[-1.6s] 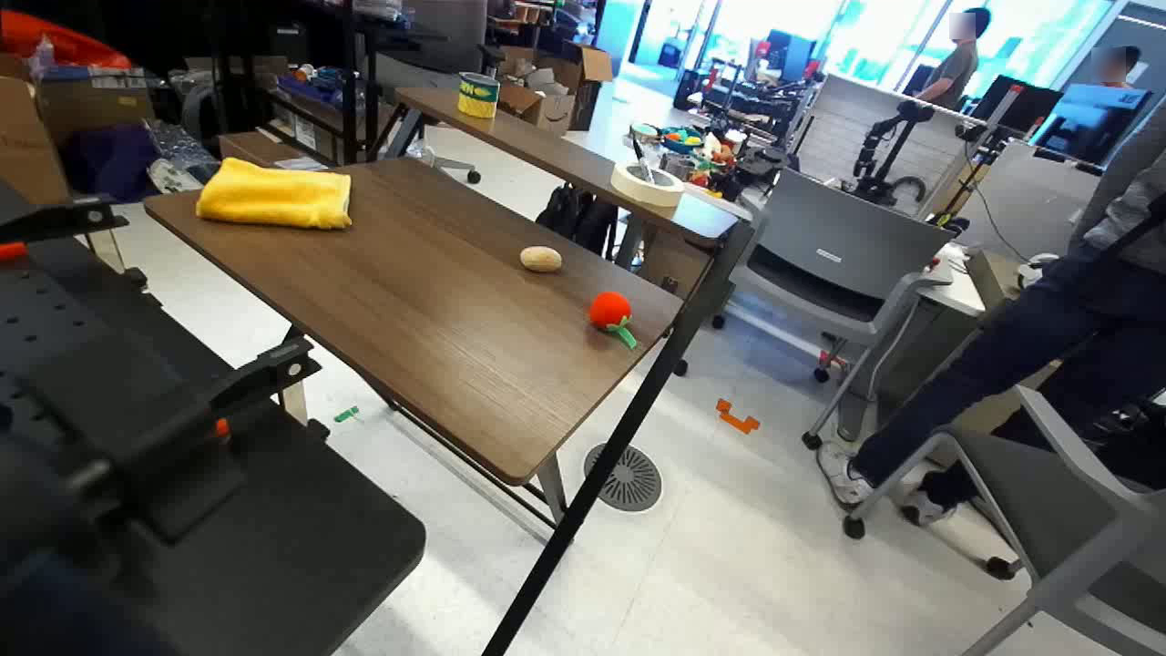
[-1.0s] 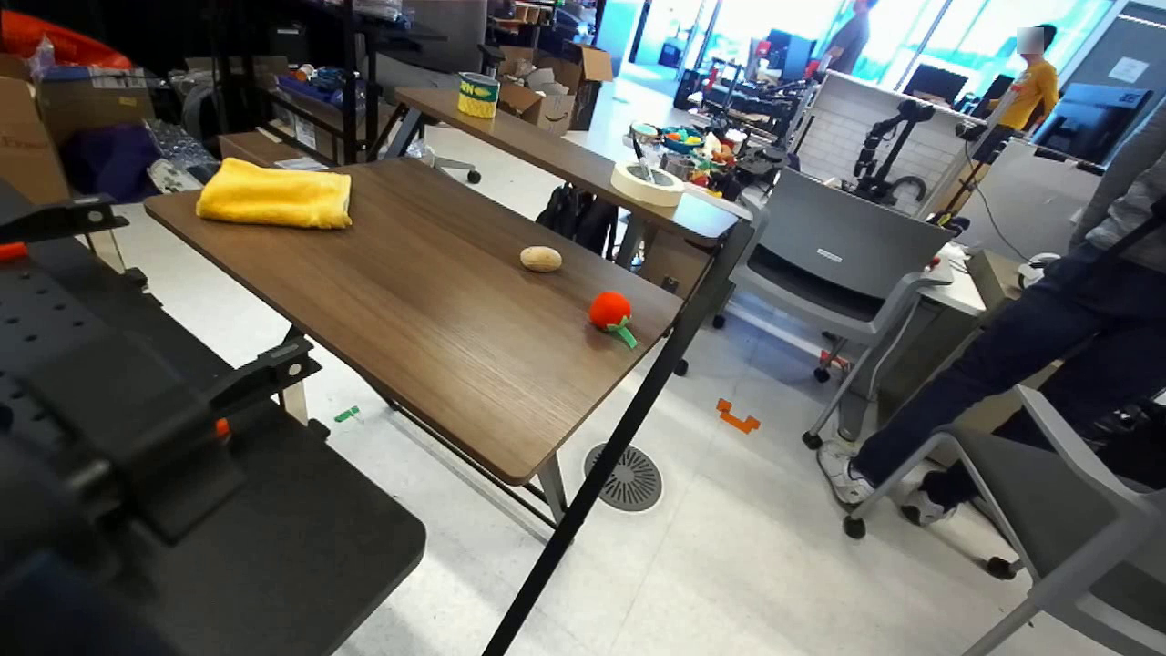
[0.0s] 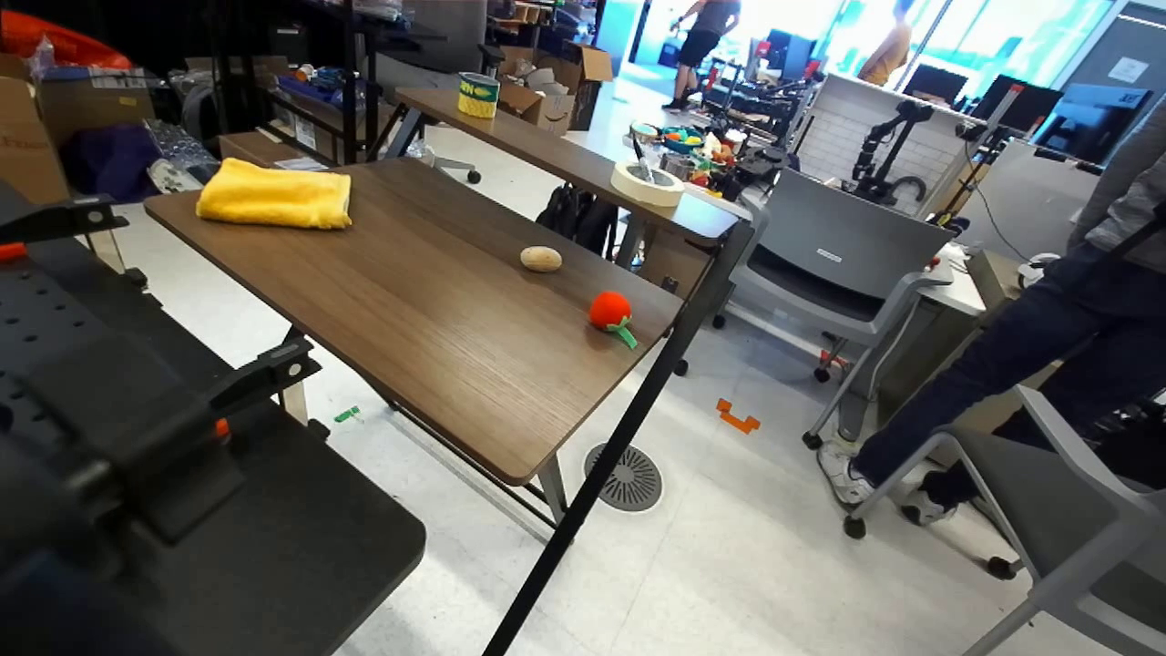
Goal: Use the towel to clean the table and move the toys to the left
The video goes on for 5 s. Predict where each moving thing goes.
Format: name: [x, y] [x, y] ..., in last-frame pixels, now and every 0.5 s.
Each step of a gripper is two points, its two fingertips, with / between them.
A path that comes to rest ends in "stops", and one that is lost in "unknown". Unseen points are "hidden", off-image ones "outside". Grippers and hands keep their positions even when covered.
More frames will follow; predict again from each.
yellow towel: [273, 195] [273, 195] [273, 195] [273, 195] [273, 195] [273, 195] [275, 198] [308, 219] [360, 243] [385, 249] [436, 253]
gripper: outside [414, 36]/[353, 7] [280, 32]/[204, 21] [263, 56]/[186, 47] [310, 126]/[242, 110] [315, 176]/[252, 157] [315, 186]/[252, 167] [339, 243]/[284, 225] [394, 272]/[349, 244] [398, 265]/[355, 238] [460, 285]/[432, 251]

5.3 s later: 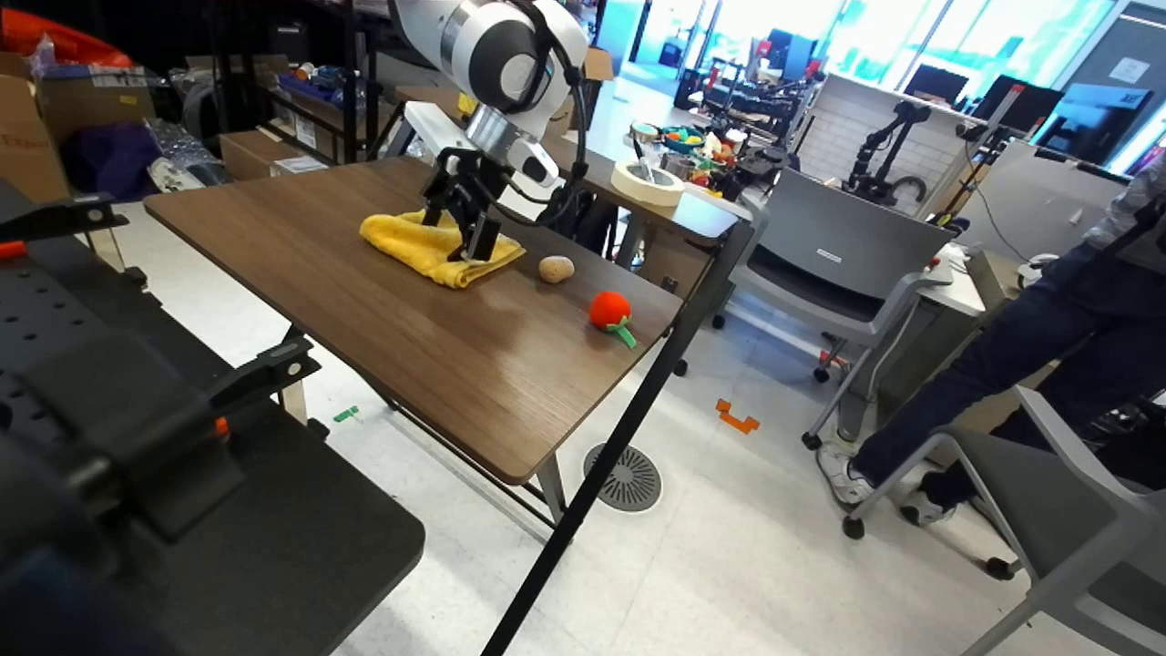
yellow towel: [441, 248] [417, 219] [415, 216] [415, 215] [392, 197] [455, 212] [452, 222] [353, 200] [392, 223] [421, 232] [420, 218]
gripper: [453, 265]/[427, 230] [428, 221]/[405, 192] [429, 225]/[405, 196] [433, 218]/[406, 193] [405, 189]/[373, 173] [466, 210]/[441, 185] [462, 233]/[439, 201] [365, 215]/[331, 183] [387, 238]/[358, 204] [427, 254]/[404, 220] [429, 219]/[410, 198]

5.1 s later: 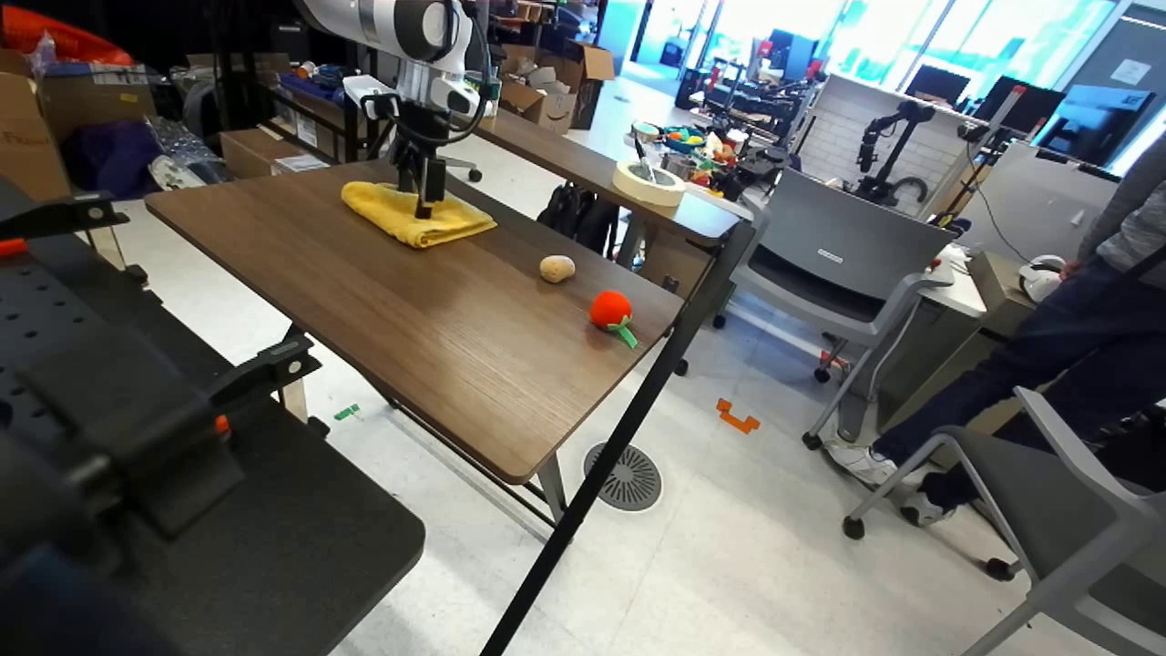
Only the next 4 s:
yellow towel: [417, 213] [422, 216] [415, 208] [383, 197] [323, 197] [320, 220] [412, 271] [442, 292] [437, 292]
gripper: [424, 216]/[406, 196] [429, 218]/[411, 198] [423, 224]/[400, 202] [404, 216]/[366, 197] [326, 208]/[272, 191] [341, 236]/[291, 218] [432, 293]/[398, 267] [448, 313]/[421, 281] [444, 310]/[417, 278]

